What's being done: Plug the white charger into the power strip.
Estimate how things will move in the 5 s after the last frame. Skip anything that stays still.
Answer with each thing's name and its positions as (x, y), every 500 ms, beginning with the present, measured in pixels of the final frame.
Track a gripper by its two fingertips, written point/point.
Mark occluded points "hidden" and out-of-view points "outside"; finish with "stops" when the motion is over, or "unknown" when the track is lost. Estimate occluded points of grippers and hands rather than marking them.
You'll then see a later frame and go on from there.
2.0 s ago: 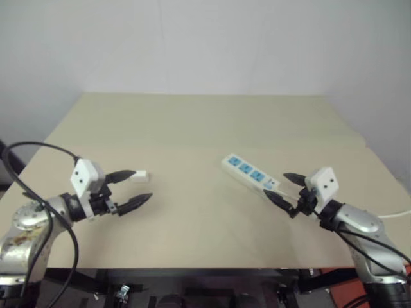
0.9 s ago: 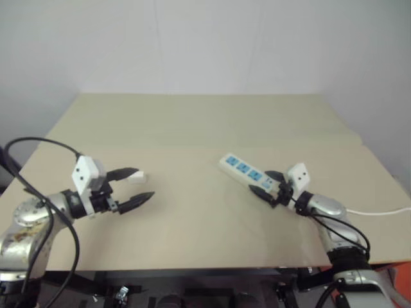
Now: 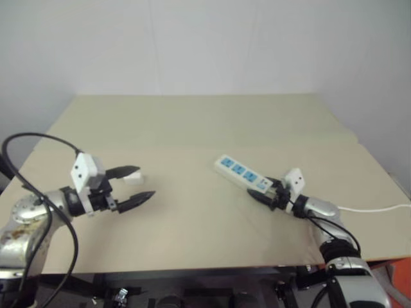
white power strip with blue sockets: (243, 175) (230, 178) (215, 203) (209, 211) (207, 211) (206, 211) (204, 210) (203, 210) (202, 211) stops
white charger: (133, 178) (133, 178) (133, 178) (131, 178) (130, 178) (128, 177) (127, 177) (145, 174) (176, 169) (207, 165) (212, 189)
left gripper: (141, 167)/(155, 191) (142, 166)/(157, 190) (146, 169)/(156, 196) (138, 167)/(147, 193) (127, 162)/(134, 185) (128, 166)/(133, 185) (128, 171)/(131, 185) (149, 169)/(149, 182) (183, 165)/(182, 176) (216, 160)/(215, 170) (222, 184)/(221, 193)
right gripper: (262, 177)/(247, 190) (252, 179)/(236, 194) (237, 193)/(230, 216) (230, 200)/(225, 225) (228, 200)/(223, 225) (227, 200)/(222, 225) (226, 199)/(221, 224) (225, 199)/(220, 224) stops

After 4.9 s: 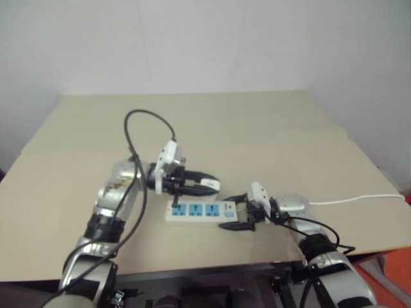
white charger: (210, 187) (220, 197) (216, 201) (215, 203) (216, 205) (215, 206) (212, 208) (211, 210) stops
left gripper: (220, 182)/(219, 191) (229, 191)/(229, 201) (225, 195)/(225, 205) (223, 197)/(223, 207) (224, 199)/(225, 208) (223, 200)/(223, 209) (221, 202)/(221, 212) (219, 204)/(219, 213) (218, 205)/(219, 214) (214, 203)/(215, 220) (211, 200)/(212, 226)

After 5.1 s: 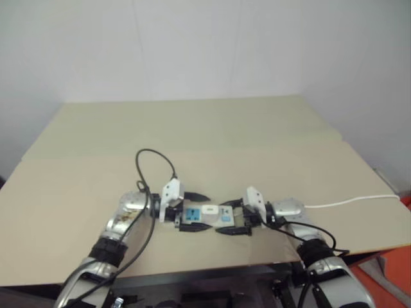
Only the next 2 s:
left gripper: (211, 200)/(213, 227) (186, 189)/(186, 217) (155, 189)/(156, 218) (143, 193)/(144, 222) (139, 194)/(140, 223)
right gripper: (219, 205)/(215, 230) (223, 206)/(220, 236) (258, 194)/(255, 221) (272, 192)/(267, 220) (279, 190)/(273, 218)

